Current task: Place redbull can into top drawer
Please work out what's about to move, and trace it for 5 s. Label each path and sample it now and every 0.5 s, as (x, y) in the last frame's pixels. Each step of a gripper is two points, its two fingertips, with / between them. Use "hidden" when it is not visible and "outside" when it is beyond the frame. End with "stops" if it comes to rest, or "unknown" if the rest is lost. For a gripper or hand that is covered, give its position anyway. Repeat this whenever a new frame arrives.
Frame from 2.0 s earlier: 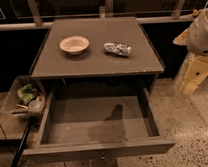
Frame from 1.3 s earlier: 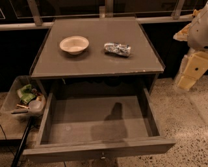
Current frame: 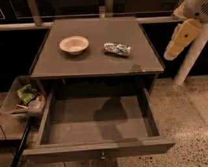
robot gripper: (168, 58)/(174, 14) (154, 59)/(165, 17) (136, 56)/(153, 18) (123, 53)/(142, 17) (117, 55)/(134, 20) (119, 59)/(132, 26) (119, 60)/(131, 29) (116, 58)/(128, 28) (115, 58)/(125, 30) (114, 61)/(122, 34) (113, 63)/(122, 36)

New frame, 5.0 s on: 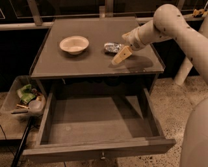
silver Red Bull can: (117, 50) (116, 51) (115, 52) (115, 52) (114, 52) (117, 52) (121, 50) (124, 52) (126, 61) (127, 70) (125, 77)
robot gripper: (113, 63)/(122, 36) (113, 59)/(119, 40) (113, 55)/(116, 45) (113, 55)/(116, 45) (112, 55)/(115, 45) (115, 56)/(118, 44) (120, 54)/(124, 42) (123, 57)/(127, 44) (124, 66)/(129, 53) (124, 75)/(130, 61) (122, 82)/(128, 69)

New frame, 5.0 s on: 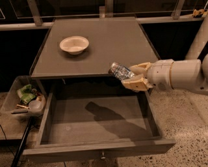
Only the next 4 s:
silver Red Bull can: (125, 77) (117, 90) (112, 102) (110, 107) (108, 108) (106, 111) (106, 114) stops
robot gripper: (122, 82)/(128, 69) (115, 96)/(120, 82) (110, 107)/(114, 95) (107, 112)/(111, 100) (104, 112)/(109, 101) (103, 115)/(107, 104) (103, 118)/(107, 106) stops

